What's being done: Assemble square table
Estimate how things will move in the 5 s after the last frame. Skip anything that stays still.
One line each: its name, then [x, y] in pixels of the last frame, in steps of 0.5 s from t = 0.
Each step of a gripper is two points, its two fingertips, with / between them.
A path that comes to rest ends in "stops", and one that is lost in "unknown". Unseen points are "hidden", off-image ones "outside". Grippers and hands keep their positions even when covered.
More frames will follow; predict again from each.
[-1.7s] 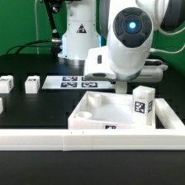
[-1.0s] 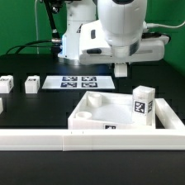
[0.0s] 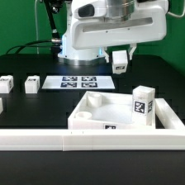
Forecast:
white table leg: [120, 62] [112, 62] [107, 62] [102, 63] [97, 63] [80, 67] [78, 70] [78, 76] [82, 86] [83, 90] [82, 92]
gripper: [113, 61]/[125, 60] [103, 64]/[116, 63] [98, 61]/[112, 61] [91, 60]/[106, 60] [88, 61]/[103, 60] [73, 64]/[88, 64] [71, 68]/[86, 68] [71, 73]/[87, 74] [75, 83]/[90, 84] [76, 86]/[91, 87] [77, 89]/[93, 90]

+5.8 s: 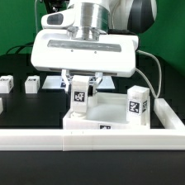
white table leg: [79, 97] [76, 97] [74, 98] [74, 98] [74, 98] [74, 98] [74, 98] [74, 98] [74, 98] [73, 97] [76, 97]
gripper: [74, 94]/[88, 95] [69, 95]/[92, 97] [64, 95]/[97, 98] [63, 86]/[97, 88] [66, 86]/[100, 86] [60, 88]/[94, 86] [58, 89]/[92, 87] [55, 89]/[88, 88] [63, 89]/[81, 88] [65, 89]/[80, 88] [70, 88]/[83, 89]

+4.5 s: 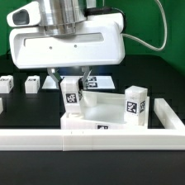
white table leg: [73, 97] [76, 97] [82, 98] [87, 98] [90, 98] stops
white square tabletop with leg: [108, 114] [111, 114] [116, 114] [118, 114] [119, 114] [119, 114] [119, 114] [119, 114] [120, 114] stops
gripper: [65, 89]/[80, 88] [70, 88]/[83, 89] [78, 88]/[86, 90] [85, 88]/[89, 91] [79, 88]/[95, 93] [72, 90]/[100, 92] [80, 91]/[114, 92] [72, 92]/[106, 90] [73, 92]/[98, 90] [78, 92]/[93, 91] [83, 91]/[97, 92]

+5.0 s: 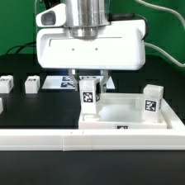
white table leg: [90, 99] [92, 99] [95, 99] [95, 99] [95, 99] [95, 99] [95, 99] [95, 99] [95, 100] [96, 100] [97, 100]
gripper: [83, 91]/[97, 92] [88, 91]/[99, 93] [92, 92]/[99, 95] [91, 90]/[108, 96] [83, 93]/[113, 95] [80, 94]/[114, 93] [79, 95]/[112, 92] [84, 95]/[104, 93] [87, 95]/[102, 93] [88, 94]/[103, 94] [92, 94]/[105, 96]

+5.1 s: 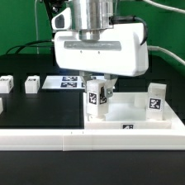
gripper: [93, 94]/[104, 96] [95, 94]/[102, 96] [90, 93]/[110, 98] [83, 95]/[115, 97] [80, 95]/[115, 94] [81, 96]/[113, 93] [90, 95]/[105, 94] [90, 95]/[105, 94] [89, 94]/[104, 95] [93, 94]/[103, 96] [95, 94]/[102, 97]

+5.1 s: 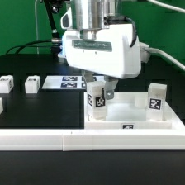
gripper: [95, 94]/[103, 96] [89, 92]/[119, 96] [85, 94]/[119, 95] [84, 95]/[117, 93] [91, 95]/[107, 93] [92, 95]/[106, 94] [91, 94]/[106, 95] [93, 93]/[104, 96] [89, 91]/[110, 98] [81, 92]/[114, 96] [81, 94]/[114, 93]

